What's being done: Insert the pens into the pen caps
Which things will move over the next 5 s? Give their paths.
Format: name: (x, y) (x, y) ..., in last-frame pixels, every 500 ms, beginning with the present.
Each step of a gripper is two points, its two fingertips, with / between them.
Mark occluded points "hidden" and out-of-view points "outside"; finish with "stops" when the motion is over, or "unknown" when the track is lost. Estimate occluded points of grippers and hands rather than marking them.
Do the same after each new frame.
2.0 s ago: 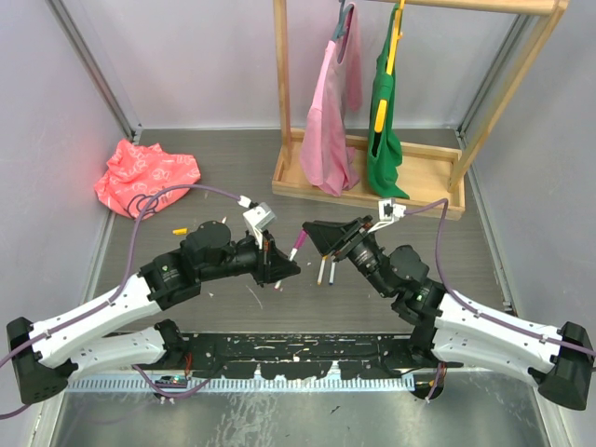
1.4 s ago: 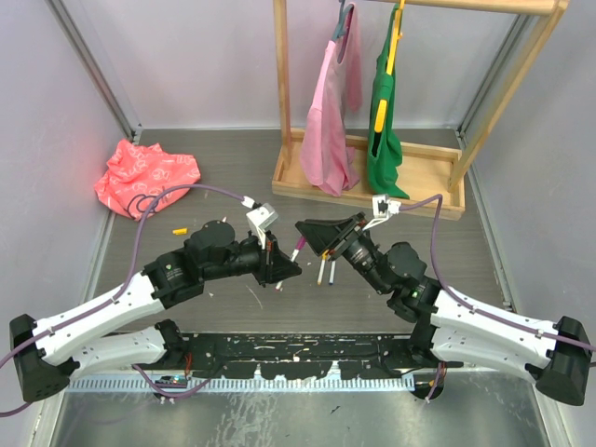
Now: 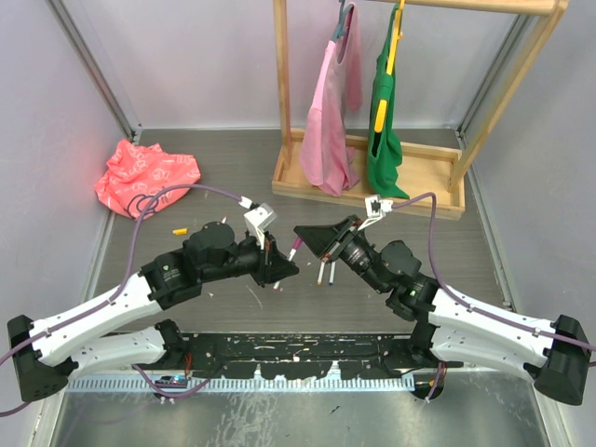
white pen with magenta end: (286, 265) (274, 265) (258, 275) (246, 285) (263, 259) (270, 225) (270, 236) (283, 255) (302, 262) (310, 262) (311, 263)
magenta pen cap: (298, 242) (286, 241) (271, 250) (261, 262) (273, 233) (275, 198) (275, 210) (288, 232) (307, 242) hidden (318, 245)
robot's left gripper: (295, 264)/(296, 266) (284, 258)/(286, 260) (268, 268)/(270, 269) (253, 285)/(255, 287) (275, 254)/(276, 256) (280, 221)/(282, 223) (277, 235)/(279, 236) (283, 261)/(285, 261) (303, 273)/(305, 273) (312, 262)/(314, 262) (309, 263)/(313, 263)
robot's right gripper: (296, 228)/(298, 227) (282, 227)/(285, 227) (267, 240)/(271, 241) (258, 258)/(262, 258) (271, 223)/(275, 223) (278, 229)/(293, 222) (310, 260)/(329, 257) (320, 290)/(347, 290) (328, 296)/(354, 298) (336, 297)/(363, 299) (339, 297)/(365, 300)

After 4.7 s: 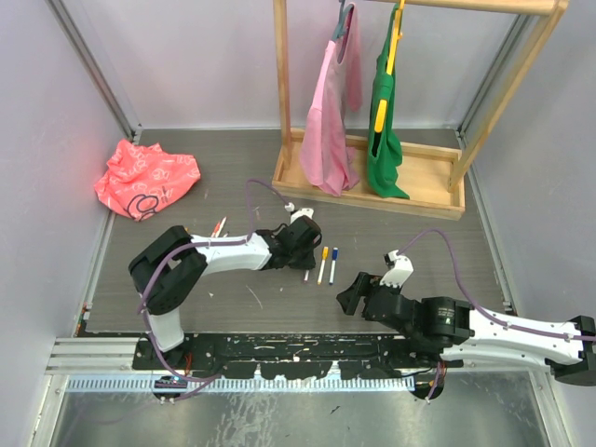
robot's left gripper: (310, 263)/(312, 263) (308, 262)/(313, 263) (306, 259)/(312, 260) (293, 233)/(299, 234) (237, 229)/(243, 229) (222, 238)/(227, 237) (212, 249)/(221, 247) (208, 254)/(218, 252) (207, 251)/(217, 249) (207, 252)/(217, 251) (208, 256)/(218, 255)

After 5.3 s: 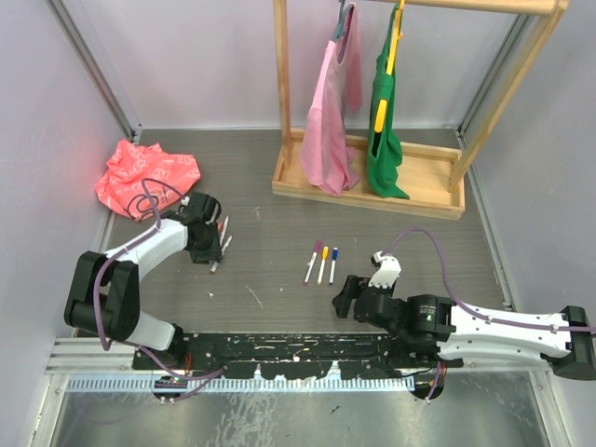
white pen with brown tip: (222, 254) (224, 254) (244, 252) (280, 234) (297, 247) (312, 260) (316, 262) (321, 265) (330, 273) (337, 278) (342, 278)
robot's left gripper: (208, 262)/(217, 260) (219, 269)/(224, 268) (241, 269)/(243, 270) (276, 250)/(278, 251) (295, 266)/(296, 267) (304, 277)/(306, 279) (306, 276)/(309, 279) (277, 247)/(288, 250) (229, 201)/(242, 201) (212, 185)/(224, 184) (208, 183)/(219, 183)
robot's right gripper: (334, 301)/(362, 302) (332, 302)/(359, 303) (332, 300)/(359, 301) (326, 277)/(347, 281) (312, 248)/(330, 254) (310, 244)/(323, 248) (315, 246)/(318, 247) (322, 248)/(326, 249) (330, 258)/(333, 259) (338, 263)/(341, 264) (342, 264)/(346, 264)

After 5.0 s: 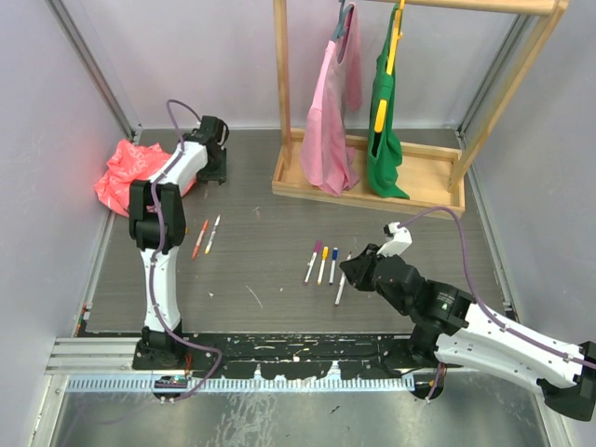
robot's left gripper: (207, 182)/(218, 182) (194, 181)/(206, 181) (184, 178)/(195, 179) (185, 177)/(197, 177) (188, 176)/(199, 175) (194, 176)/(198, 176) (198, 177)/(200, 177) (224, 177)/(226, 177) (272, 240)/(275, 241) (277, 278)/(280, 279) (277, 280)/(283, 283)

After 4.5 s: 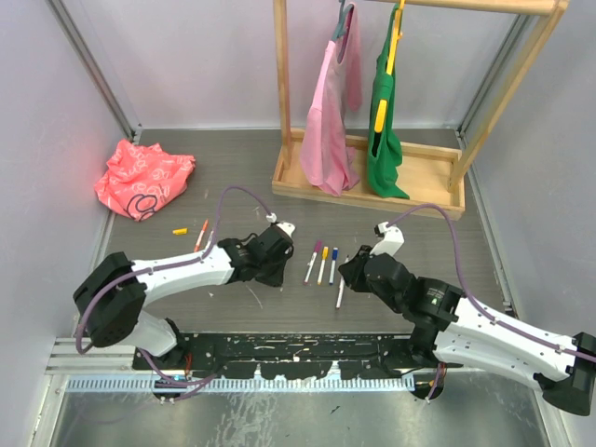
white pen with brown tip: (342, 282) (341, 282) (328, 278) (299, 266) (280, 266) (268, 266) (250, 264) (225, 262) (219, 261) stops
brown pen cap: hidden hidden hidden (280, 282) (280, 282) (280, 282) (280, 282) (280, 282) (280, 282) hidden (286, 296)
robot's left gripper: (278, 279)/(280, 280) (277, 280)/(284, 282) (278, 267)/(288, 270) (285, 259)/(295, 263) (288, 266)/(293, 267) (283, 265)/(285, 265) (257, 265)/(260, 266) (234, 260)/(237, 260) (228, 259)/(231, 259) stops
robot's right gripper: (341, 267)/(345, 268) (340, 270)/(344, 270) (332, 262)/(336, 263) (299, 251)/(302, 252) (281, 251)/(283, 252) (288, 250)/(296, 251) (284, 256)/(296, 254) (271, 271)/(283, 264) (277, 274)/(287, 267) (284, 283)/(295, 276) (278, 285)/(288, 276)

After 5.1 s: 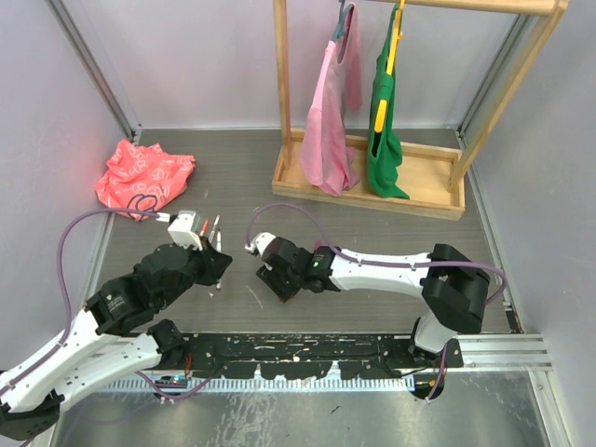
white pen with brown tip: (219, 260) (196, 257) (194, 256) (195, 256) (196, 255) (197, 255) (205, 255) (236, 251) (275, 267) (295, 275) (297, 275)
brown pen cap: (286, 296) hidden (290, 298) (291, 299) hidden hidden hidden (317, 247) (322, 238) stops
robot's left gripper: (227, 257)/(229, 257) (202, 252)/(205, 252) (202, 252)/(205, 252) (204, 252)/(207, 252) (205, 252)/(208, 252) (206, 252)/(209, 252) (212, 251)/(215, 251) (245, 249)/(248, 249) (290, 266)/(292, 268) (307, 277)/(309, 279) (308, 277)/(310, 279)
robot's right gripper: (277, 291)/(287, 279) (279, 299)/(284, 285) (279, 297)/(282, 287) (283, 302)/(288, 291) (283, 302)/(288, 295) (284, 301)/(287, 297) (297, 287)/(301, 284) (314, 246)/(319, 246) (323, 231)/(326, 231) (322, 230)/(324, 230) (317, 233)/(319, 232)

